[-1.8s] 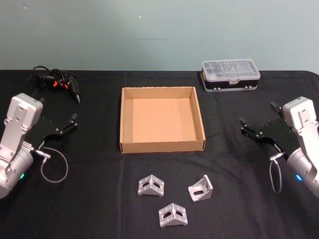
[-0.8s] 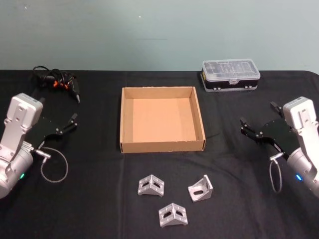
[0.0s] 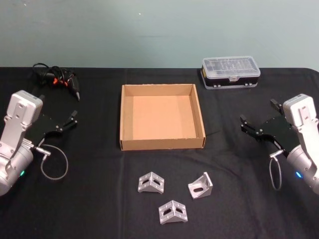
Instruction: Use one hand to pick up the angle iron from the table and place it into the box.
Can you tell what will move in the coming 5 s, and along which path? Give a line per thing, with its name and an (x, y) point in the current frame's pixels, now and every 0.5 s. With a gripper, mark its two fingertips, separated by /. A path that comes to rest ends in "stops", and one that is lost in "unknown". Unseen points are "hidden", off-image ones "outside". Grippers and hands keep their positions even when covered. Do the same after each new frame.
robot's right gripper: (244, 119)/(272, 103) (241, 116)/(269, 100) (240, 120)/(264, 96) (240, 134)/(256, 104) (238, 164)/(243, 128) (236, 186)/(233, 150) (228, 199)/(222, 163) (217, 201)/(210, 166) (213, 199)/(205, 165) (212, 201)/(204, 167) (210, 201)/(202, 168)

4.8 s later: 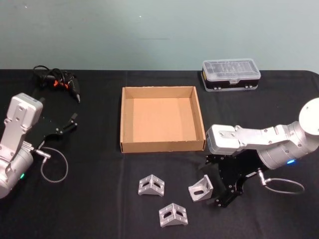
silver angle bracket: (201, 187) (201, 187) (200, 187) (197, 180) (192, 154) (189, 117) (181, 104) (177, 116) (177, 124) (177, 126) (177, 126)
robot's right gripper: (211, 200)/(203, 167) (209, 201)/(201, 170) (207, 194)/(202, 177) (203, 190)/(199, 173) (198, 165)/(196, 147) (194, 122)/(198, 106) (181, 112)/(187, 99) (177, 122)/(183, 110) (176, 126)/(183, 114) (175, 127)/(187, 105) (182, 117)/(197, 89)

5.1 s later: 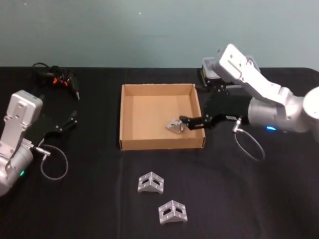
silver angle bracket: (173, 214) (173, 214) (173, 214) (173, 214) (173, 214) (173, 214) (173, 214) (172, 213) (173, 177) (172, 133) (161, 120)
robot's right gripper: (184, 120)/(198, 91) (191, 168)/(197, 131) (193, 213)/(191, 174) (188, 225)/(186, 189) (181, 227)/(180, 192) (176, 229)/(175, 194) (173, 227)/(172, 200) (173, 222)/(173, 206) (174, 188)/(176, 173) (172, 136)/(178, 123) (156, 122)/(163, 111)

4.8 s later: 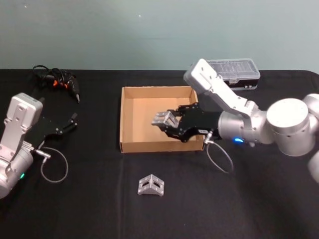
silver angle bracket: (165, 120) (154, 119) (152, 123) (157, 128) stops
robot's right gripper: (163, 125)/(169, 113) (152, 124)/(159, 113) (150, 128)/(156, 118) (150, 131)/(160, 115) (151, 117)/(169, 95) (163, 129)/(181, 102) (164, 181)/(173, 147) (164, 197)/(171, 165) (155, 194)/(162, 165) (150, 196)/(157, 166) (146, 194)/(152, 169)

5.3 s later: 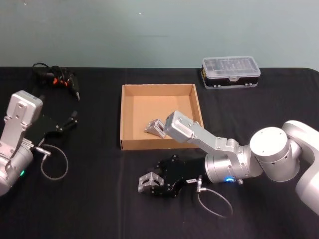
silver angle bracket: (151, 183) (149, 181) (154, 134) (164, 100) (169, 96) (170, 102) (171, 108) (171, 111) stops
robot's right gripper: (146, 190)/(150, 173) (146, 187)/(149, 174) (149, 141)/(155, 127) (164, 95)/(173, 85) (160, 95)/(170, 88) (164, 100)/(173, 93) (164, 104)/(174, 97) (158, 106)/(176, 92) (161, 93)/(184, 76) (194, 93)/(219, 77) (213, 96)/(240, 81)

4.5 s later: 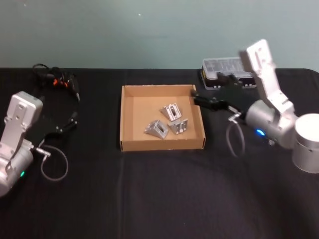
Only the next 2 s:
robot's right gripper: (194, 93)/(219, 77) (213, 96)/(240, 81) (212, 96)/(238, 81) stops

